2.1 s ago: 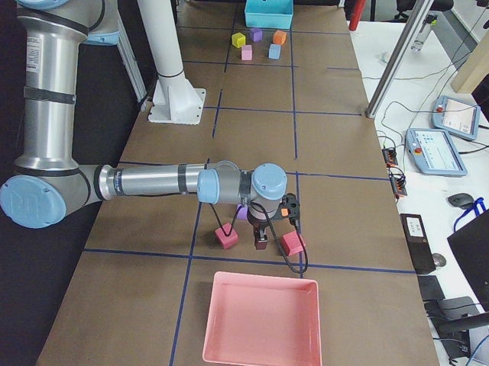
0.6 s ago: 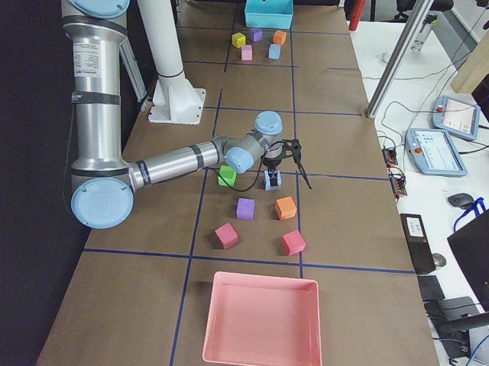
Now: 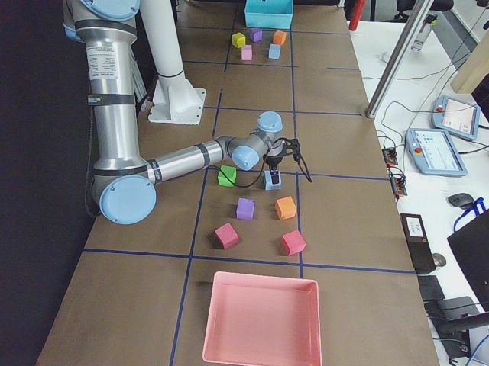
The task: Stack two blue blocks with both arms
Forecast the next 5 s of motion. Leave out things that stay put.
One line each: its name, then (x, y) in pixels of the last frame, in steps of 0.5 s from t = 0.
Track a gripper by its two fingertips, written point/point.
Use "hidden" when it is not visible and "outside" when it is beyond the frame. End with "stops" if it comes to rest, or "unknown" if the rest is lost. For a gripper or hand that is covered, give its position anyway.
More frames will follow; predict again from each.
light blue block: (273, 180) (273, 180) (273, 180) (273, 167) (274, 142) (275, 116) (276, 102) stops
robot's left gripper: outside/(263, 3) outside/(263, 3) outside/(263, 3) outside/(263, 3) outside/(263, 3) outside/(263, 3) outside/(263, 3) outside/(263, 3) outside/(263, 3) outside/(268, 1) outside
robot's right gripper: (273, 166)/(276, 183) (270, 171)/(273, 188) (267, 176)/(269, 192) (271, 171)/(272, 181) (277, 131)/(277, 139) (275, 102)/(273, 109) (273, 101)/(271, 108) (275, 93)/(273, 104) (283, 81)/(281, 93) (294, 117)/(298, 132) (283, 170)/(291, 190)

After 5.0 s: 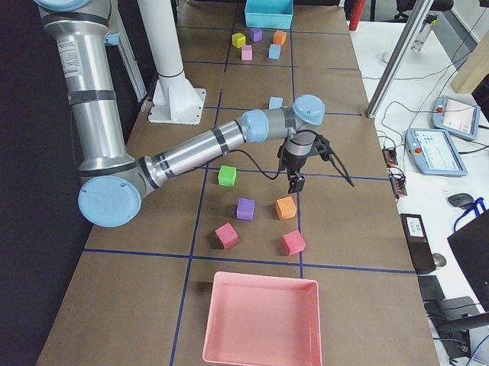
light blue block: (274, 51) (274, 51) (274, 51) (274, 51) (274, 51) (274, 51) (277, 55) (282, 60) (282, 72) (277, 89) (276, 94)
robot's left gripper: outside (286, 1)/(281, 6) (281, 25)/(277, 30) (280, 41)/(276, 47) (277, 46)/(273, 53) (277, 50)/(273, 56) (277, 53)/(275, 57) (285, 54)/(283, 58) (286, 76)/(285, 81) (279, 92)/(277, 97) (278, 95)/(276, 101)
robot's right gripper: (281, 172)/(290, 193) (243, 220)/(252, 245) (234, 229)/(239, 255) stops

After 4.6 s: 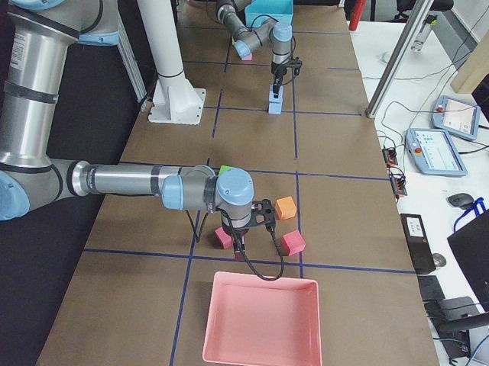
robot's left gripper: (278, 93)/(276, 99) (278, 96)/(276, 101) (278, 96)/(276, 102) (278, 94)/(276, 102) (283, 86)/(280, 96) (288, 67)/(285, 75) (288, 29)/(283, 35) outside/(272, 5) outside/(261, 4) outside/(261, 3) outside/(262, 1)

